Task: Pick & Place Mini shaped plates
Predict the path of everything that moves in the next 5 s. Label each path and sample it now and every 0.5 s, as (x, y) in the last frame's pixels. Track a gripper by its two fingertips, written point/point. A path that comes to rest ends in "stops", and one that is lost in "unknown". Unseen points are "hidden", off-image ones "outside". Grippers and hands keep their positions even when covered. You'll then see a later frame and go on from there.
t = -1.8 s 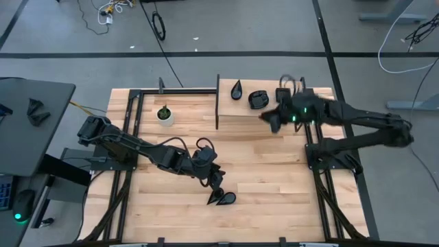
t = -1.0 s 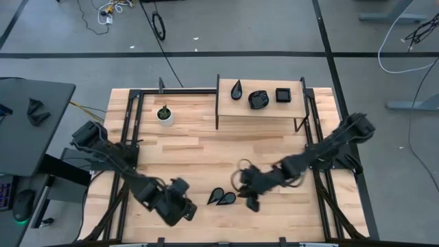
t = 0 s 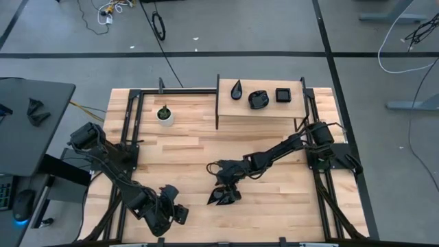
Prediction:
black teardrop mini plate: (216, 196) (215, 190) (216, 176) (217, 163) (235, 149) (232, 118) (236, 93) (238, 87) (237, 89) (237, 89) hidden
robot's left gripper: (180, 211)/(186, 214) (182, 208)/(188, 211) (194, 192)/(200, 194) (211, 167)/(216, 169) (215, 169)/(220, 172) (207, 152)/(211, 157) (181, 120)/(187, 126) (176, 105)/(181, 112) (175, 100)/(181, 106) stops
robot's right gripper: (217, 191)/(215, 186) (217, 187)/(217, 186) (218, 172)/(218, 172) (225, 160)/(225, 160) (244, 151)/(244, 151) (235, 123)/(235, 123) (244, 89)/(244, 89) (243, 95)/(243, 95) (242, 94)/(242, 95) (232, 88)/(237, 89) (231, 95)/(231, 95)

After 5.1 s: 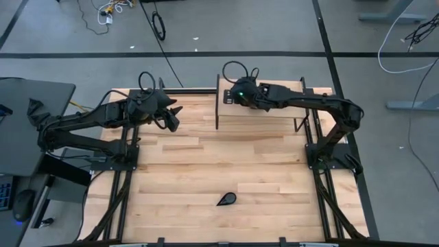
black teardrop mini plate: (227, 199) (227, 199) (227, 199) (227, 199) (227, 199) (226, 198) (221, 175) (226, 138) (233, 98) (236, 83) (236, 85)
robot's left gripper: (177, 101)/(183, 107) (178, 101)/(183, 107) (178, 101)/(183, 107) (179, 103)/(184, 109) (180, 112)/(184, 119) (180, 113)/(184, 120) (181, 111)/(185, 118) (183, 106)/(187, 113) stops
robot's right gripper: (234, 95)/(234, 95) (239, 93)/(239, 93) (235, 95)/(235, 95) (224, 169)/(224, 168) (223, 199)/(221, 193) (227, 195)/(227, 193) (227, 182)/(227, 182) (235, 98)/(235, 98) (240, 86)/(240, 86) stops

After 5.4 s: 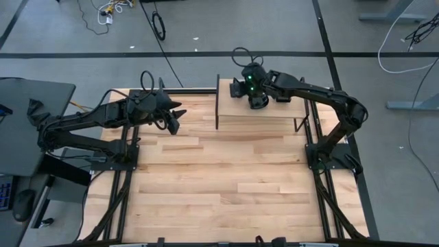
black teardrop mini plate: (237, 89) (238, 89) (237, 90) (233, 92) (233, 93) (233, 93) (232, 96) (231, 98) stops
black teardrop mini plate: (236, 86) (237, 87) (237, 88) (233, 91) (233, 91) (233, 91) (232, 94) (231, 97) stops
black teardrop mini plate: (237, 90) (238, 90) (237, 90) (233, 93) (233, 93) (233, 93) (232, 97) (231, 99) stops
robot's right gripper: (237, 87)/(240, 87) (247, 84)/(247, 84) (242, 85)/(242, 85) (240, 93)/(240, 93) (242, 86)/(242, 86) (238, 81)/(238, 81) (236, 85)/(236, 85) (236, 90)/(236, 90) (240, 87)/(240, 87) (257, 117)/(257, 117) (284, 148)/(284, 148)

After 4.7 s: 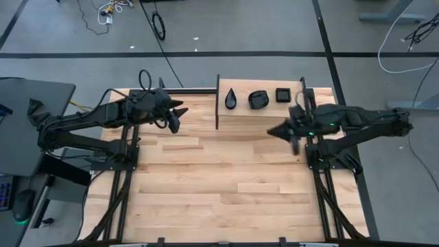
robot's left gripper: (184, 103)/(188, 109) (184, 103)/(188, 109) (184, 104)/(188, 108) (184, 105)/(188, 108) (187, 114)/(190, 117) (190, 125)/(190, 125) (171, 133)/(171, 133) (172, 141)/(172, 141) (172, 140)/(172, 140) (171, 147)/(171, 147) (171, 147)/(171, 147)
robot's right gripper: (266, 130)/(266, 130) (288, 150)/(288, 150) (282, 154)/(282, 154) (275, 148)/(275, 148) stops

